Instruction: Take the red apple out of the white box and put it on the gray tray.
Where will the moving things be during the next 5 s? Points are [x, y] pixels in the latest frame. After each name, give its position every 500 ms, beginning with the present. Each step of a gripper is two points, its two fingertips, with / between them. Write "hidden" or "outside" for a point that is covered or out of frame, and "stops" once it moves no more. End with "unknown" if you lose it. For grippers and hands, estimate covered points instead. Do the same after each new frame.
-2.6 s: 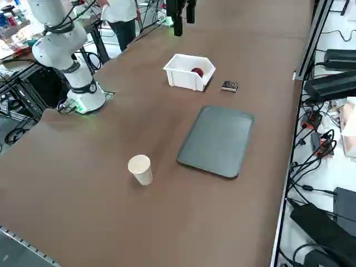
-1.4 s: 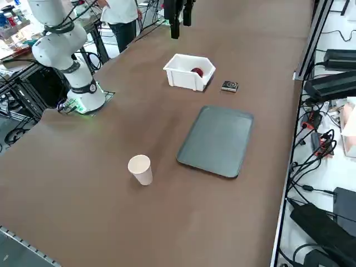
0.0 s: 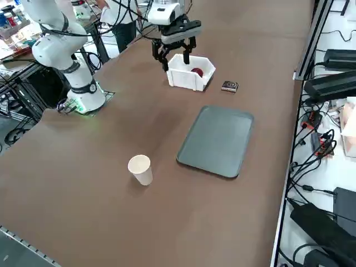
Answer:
gripper: [165, 71]/[187, 64] [174, 72]/[196, 67] [182, 64]/[202, 63] [185, 61]/[203, 63] [187, 62]/[203, 64] [186, 64]/[202, 67] [186, 66]/[201, 69] [186, 67]/[201, 70] [186, 69]/[201, 73] [186, 71]/[200, 75] [185, 72]/[199, 76]

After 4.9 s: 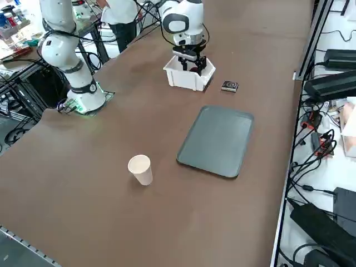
red apple: [195, 73] [194, 73] [194, 73] [194, 72] [195, 70] [198, 64] [200, 58] [202, 59] [199, 84] [197, 109] [195, 128]
gripper: [185, 71]/[199, 76] [184, 73]/[198, 78] [185, 74]/[197, 79] [186, 75]/[197, 79] [187, 74]/[198, 77] [188, 64]/[200, 67] [192, 52]/[206, 54] [197, 59]/[212, 55] [198, 83]/[210, 76] [202, 116]/[209, 106] [198, 135]/[204, 124]

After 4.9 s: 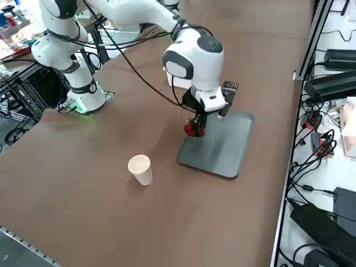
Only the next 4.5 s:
red apple: [195, 128] [196, 127] [198, 129] [199, 130] [201, 131] [203, 131] [205, 132] stops
gripper: [197, 135]/[203, 123] [199, 134]/[205, 123] [200, 135]/[206, 124] [201, 136]/[206, 125] [204, 137]/[209, 126] [206, 139]/[213, 125] [209, 138]/[217, 122] [212, 121]/[221, 105] [198, 88]/[210, 73] [177, 54]/[190, 40]

